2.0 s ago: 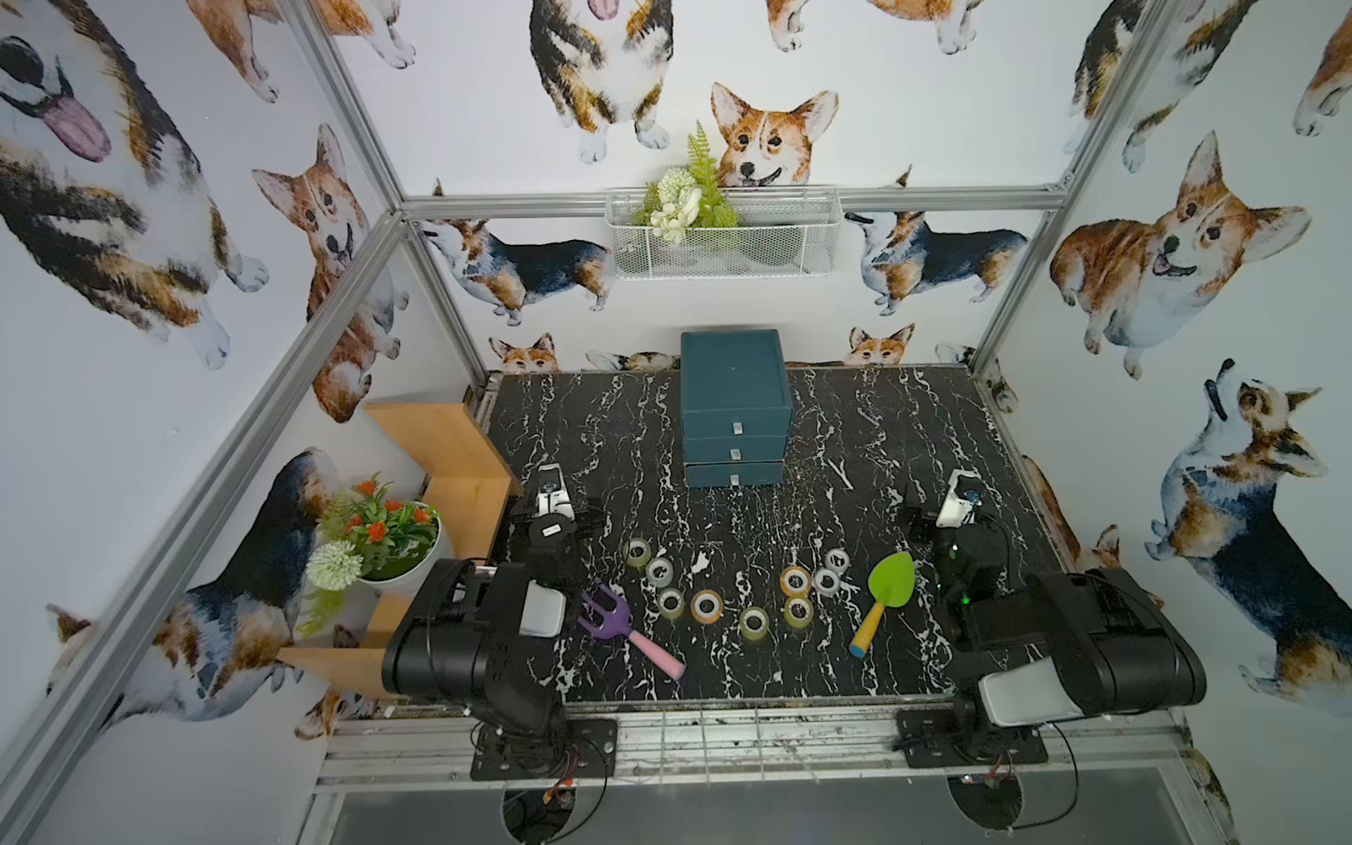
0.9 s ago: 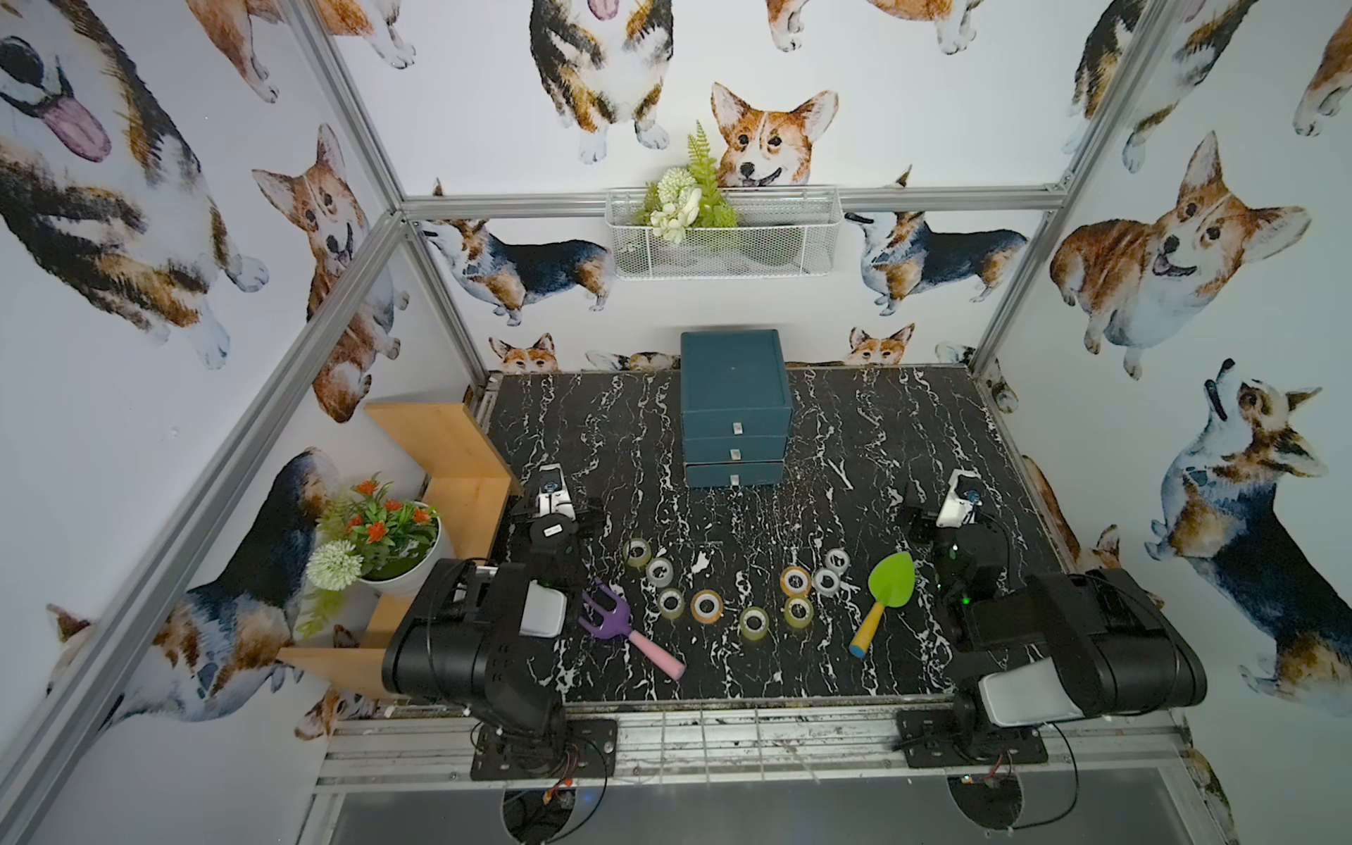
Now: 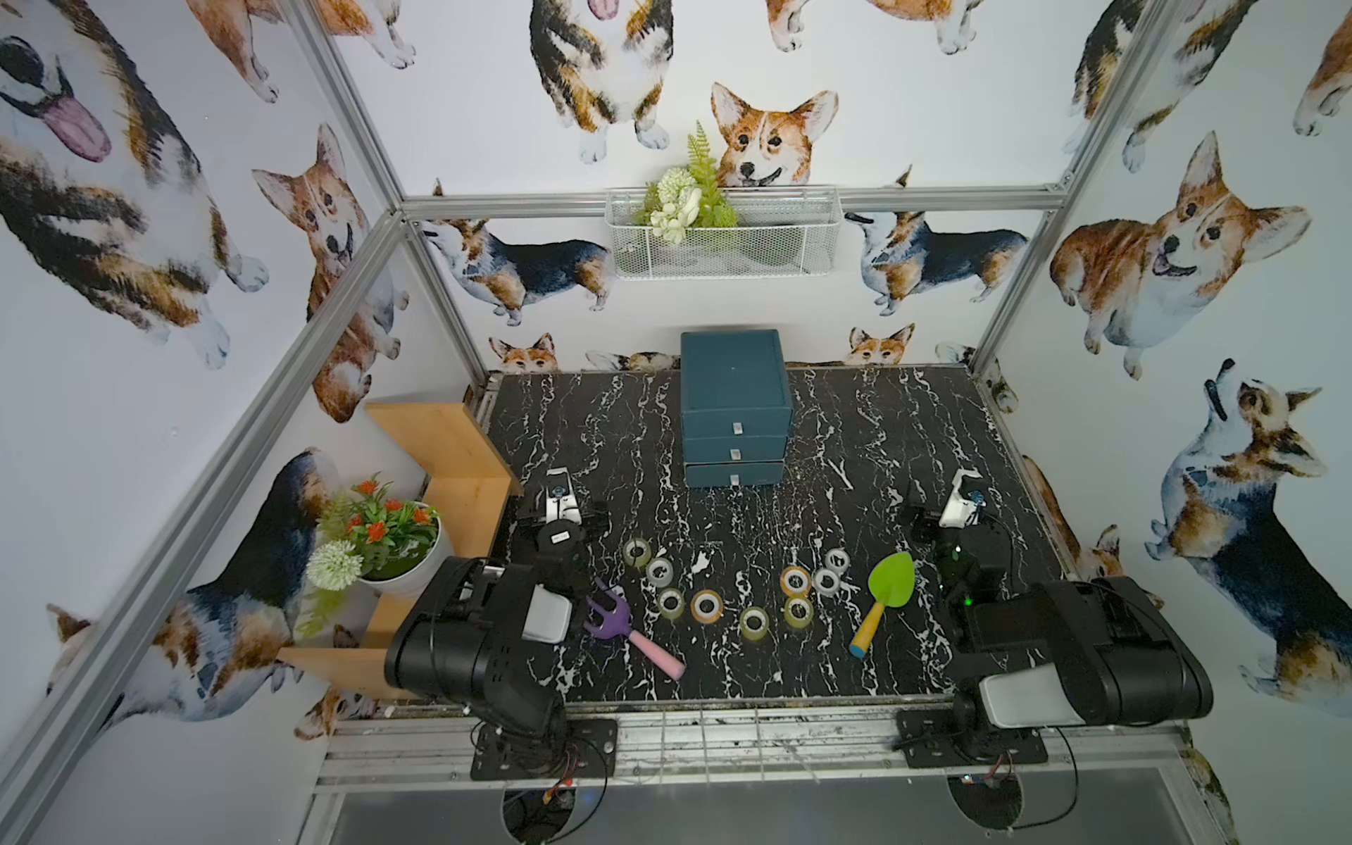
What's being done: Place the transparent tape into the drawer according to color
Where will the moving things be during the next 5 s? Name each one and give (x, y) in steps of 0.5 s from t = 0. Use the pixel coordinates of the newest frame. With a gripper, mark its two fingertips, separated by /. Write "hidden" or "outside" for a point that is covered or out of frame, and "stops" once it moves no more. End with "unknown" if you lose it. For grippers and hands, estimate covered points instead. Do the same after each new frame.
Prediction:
left gripper: (547, 509)/(587, 507) (560, 467)/(602, 467) (549, 437)/(579, 431) (605, 443)/(630, 455) (643, 427)/(662, 446) (669, 397)/(681, 416) (685, 380)/(693, 399) stops
right gripper: (923, 513)/(961, 520) (923, 505)/(961, 513) (902, 467)/(932, 477) (869, 490)/(891, 480) (837, 493)/(854, 476) (805, 485)/(819, 466) (775, 471)/(788, 453) (752, 453)/(763, 438) (731, 437)/(739, 425) stops

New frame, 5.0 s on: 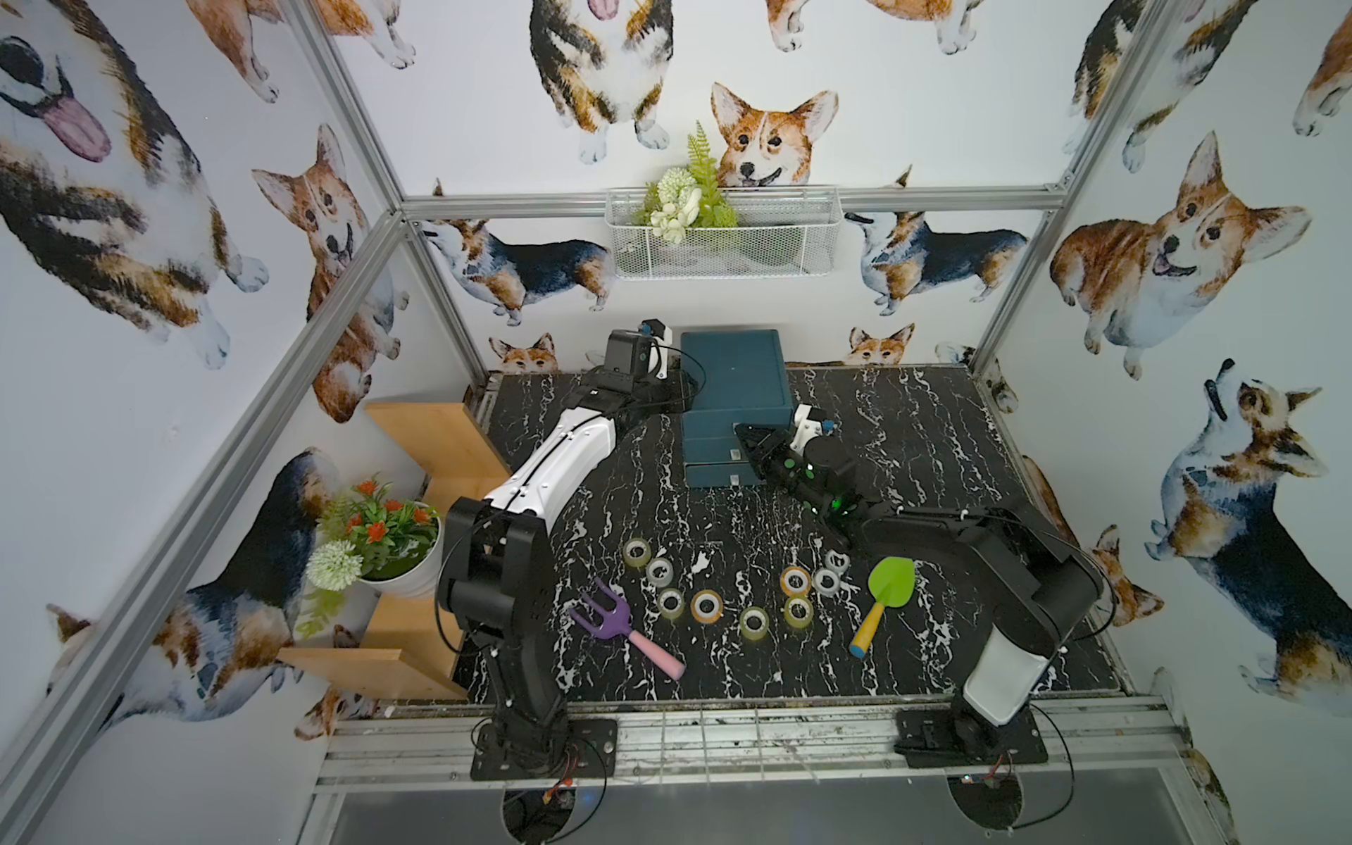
teal top drawer: (737, 420) (737, 420) (741, 432) (743, 439) stops
left gripper: (687, 382)/(693, 401) (687, 382)/(693, 401) (687, 382)/(693, 401) (687, 382)/(693, 401) (687, 382)/(693, 401) (687, 382)/(693, 401) (686, 382)/(692, 402) (684, 382)/(691, 403) (672, 380)/(681, 406) (645, 452)/(656, 479) (636, 466)/(645, 492)
right gripper: (735, 431)/(739, 427) (735, 431)/(739, 427) (739, 449)/(743, 445) (743, 460)/(748, 456) (746, 472)/(750, 468) (745, 478)/(751, 471) (748, 489)/(757, 476) (758, 508)/(768, 489) (779, 543)/(794, 524) (786, 588)/(805, 567) (786, 608)/(809, 588)

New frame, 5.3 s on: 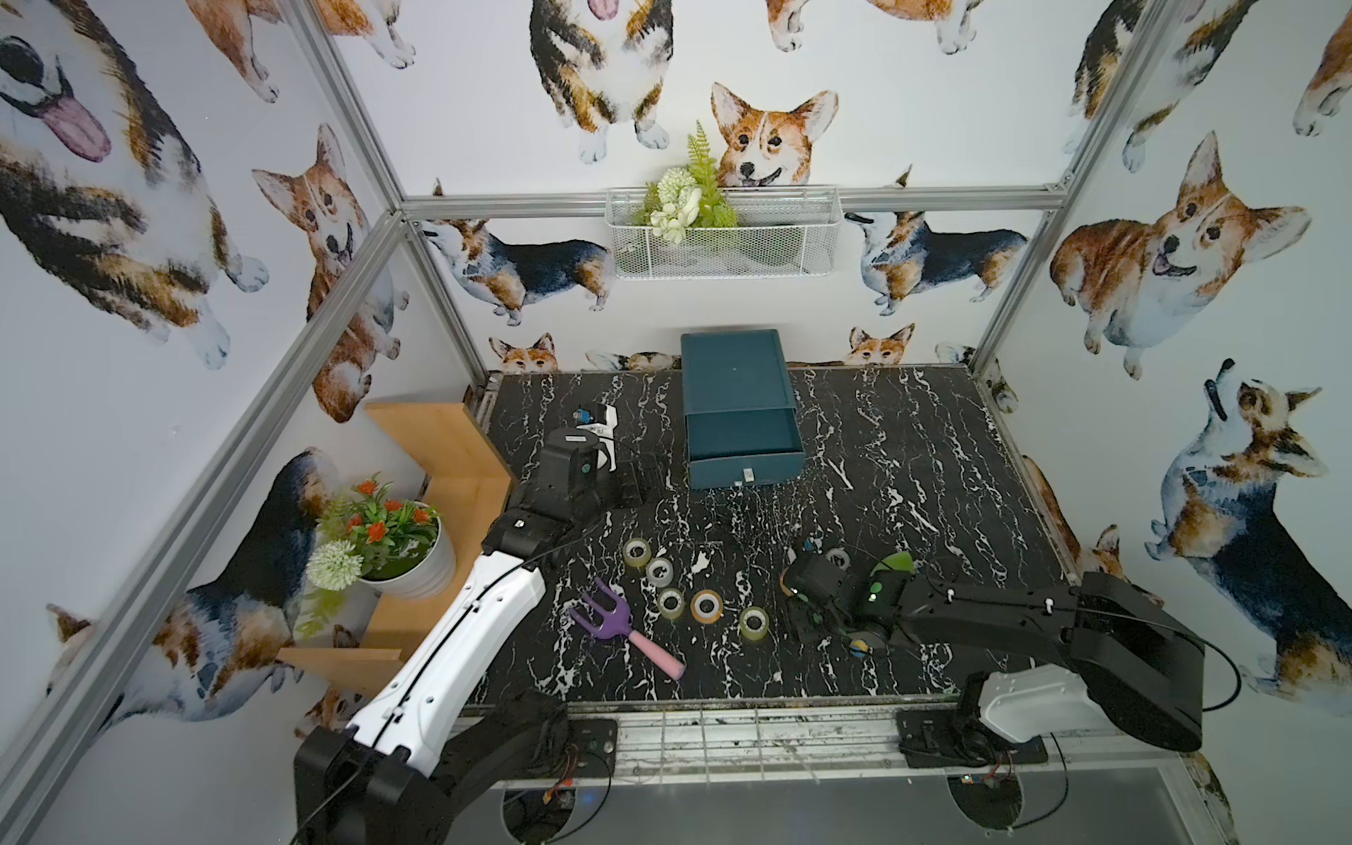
yellow-green tape roll: hidden hidden (784, 537) (782, 439) (777, 421) hidden hidden (773, 446) stops
left gripper: (629, 475)/(638, 501) (629, 475)/(638, 501) (631, 475)/(640, 501) (632, 475)/(640, 501) (630, 475)/(638, 501) (629, 475)/(638, 501) (629, 475)/(638, 501) (627, 495)/(643, 512) (621, 543)/(657, 541) (625, 558)/(659, 553) (625, 558)/(655, 553)
right gripper: (786, 621)/(811, 602) (789, 612)/(809, 595) (781, 564)/(800, 547) (776, 451)/(793, 436) (770, 430)/(787, 417) (766, 444)/(784, 429) (767, 440)/(787, 421) (782, 450)/(802, 429) (813, 492)/(830, 471) stops

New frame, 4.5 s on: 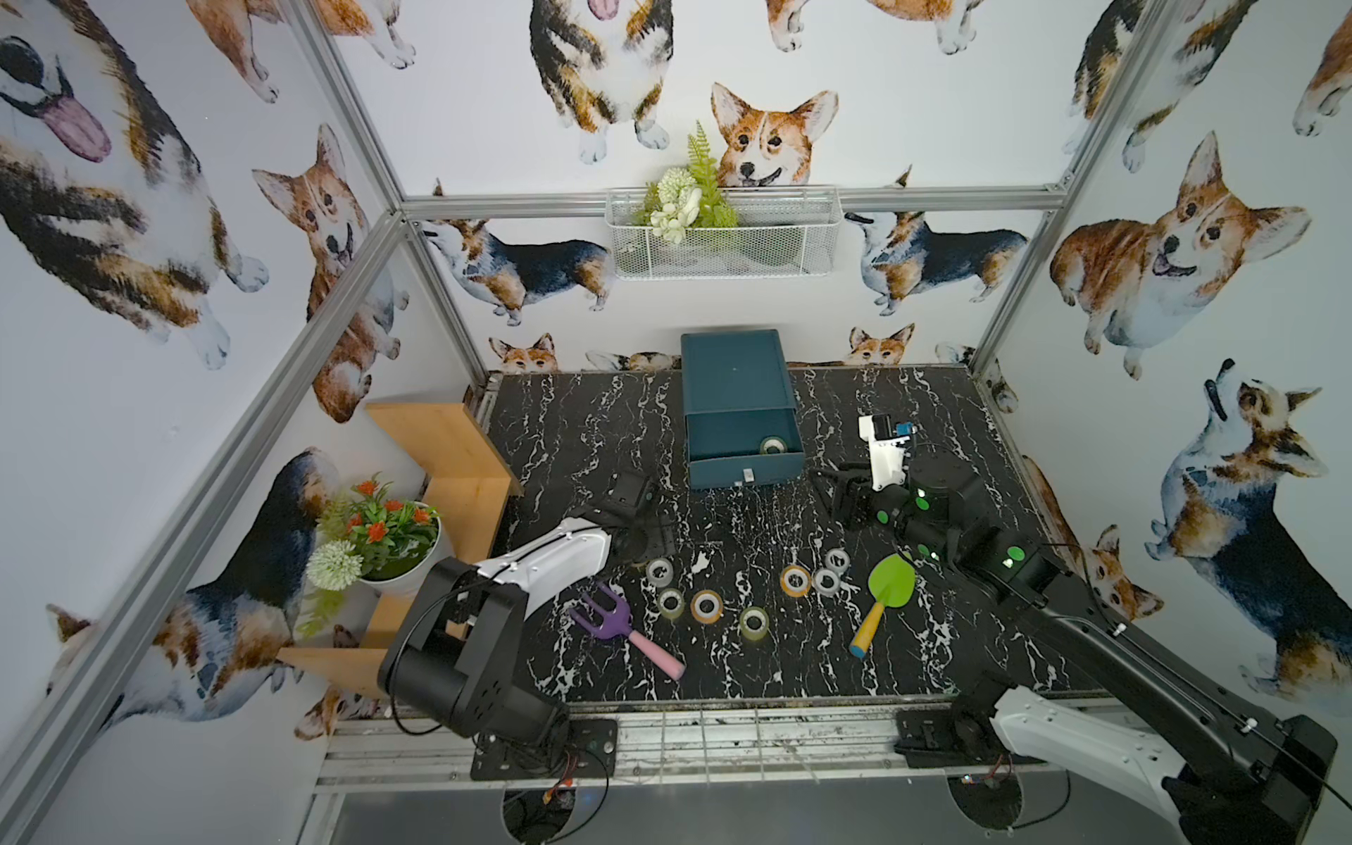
left gripper: (625, 558)/(659, 553) (625, 558)/(655, 553) (627, 558)/(651, 553) (624, 541)/(647, 537) (618, 481)/(641, 478) (681, 443)/(706, 441) (699, 444)/(724, 442) (694, 440)/(726, 438) (676, 461)/(713, 459) (647, 526)/(683, 524) (636, 545)/(672, 543)
right gripper: (820, 492)/(837, 471) (824, 492)/(841, 471) (826, 492)/(842, 471) (824, 492)/(841, 471) (822, 492)/(839, 471) (823, 491)/(840, 469) (825, 490)/(842, 469) (826, 490)/(843, 469) (815, 514)/(833, 493) (783, 580)/(803, 559) (751, 626)/(774, 606)

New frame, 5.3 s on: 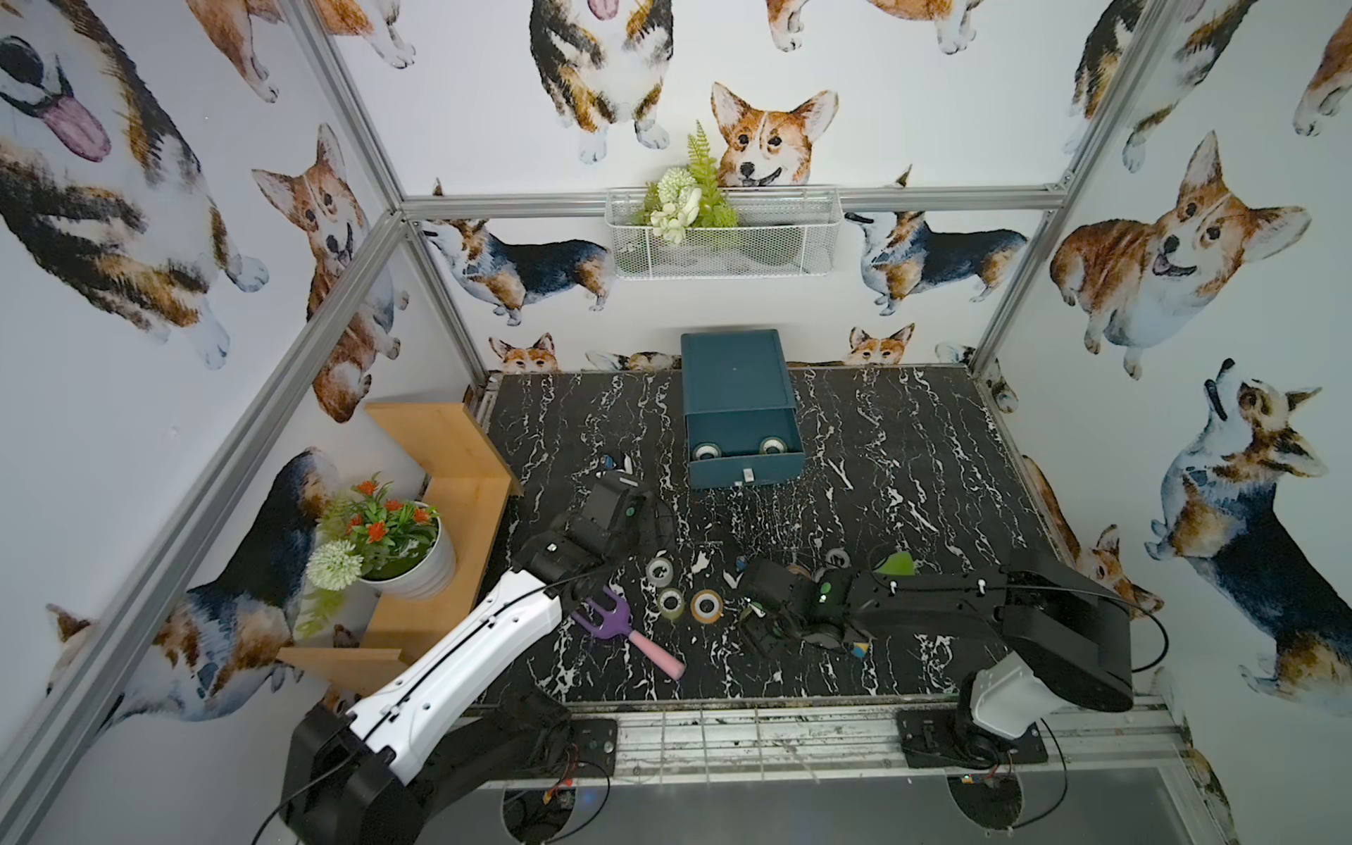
yellow-green tape roll: (754, 623) (754, 620) (751, 579) (748, 474) (745, 423) (735, 442) stops
left gripper: (634, 545)/(670, 543) (634, 545)/(670, 543) (634, 545)/(670, 543) (633, 546)/(669, 544) (629, 549)/(665, 547) (625, 550)/(661, 548) (624, 555)/(660, 553) (636, 574)/(672, 572) (654, 600)/(690, 598) (660, 611)/(694, 608) (665, 607)/(692, 605)
right gripper: (744, 632)/(767, 613) (745, 628)/(764, 611) (743, 588)/(762, 571) (741, 484)/(758, 467) (739, 433)/(754, 416) (732, 444)/(748, 426) (737, 451)/(756, 429) (759, 495)/(777, 474) (792, 523)/(809, 502) stops

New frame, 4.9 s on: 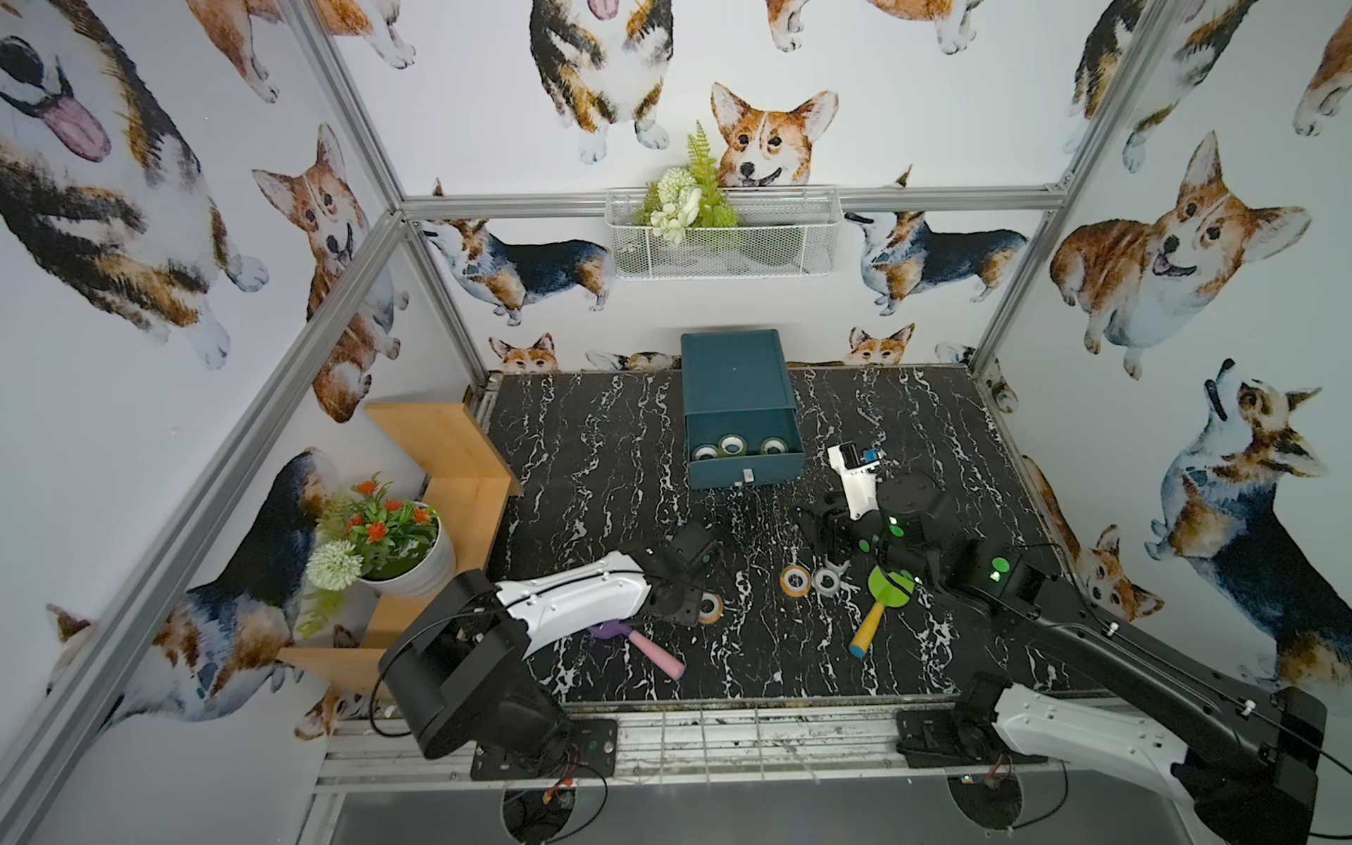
left gripper: (663, 611)/(691, 608) (668, 598)/(694, 596) (670, 552)/(695, 550) (691, 461)/(716, 459) (709, 444)/(734, 442) (710, 446)/(739, 443) (694, 418)/(723, 418) (675, 391)/(701, 395) (664, 384)/(683, 396) (673, 383)/(686, 398) (678, 382)/(689, 399)
right gripper: (801, 524)/(818, 503) (802, 524)/(819, 503) (807, 521)/(823, 500) (811, 520)/(828, 499) (813, 524)/(830, 502) (805, 530)/(822, 509) (796, 527)/(813, 506) (787, 524)/(804, 503) (779, 522)/(795, 501) (771, 515)/(787, 494) (767, 511)/(782, 490)

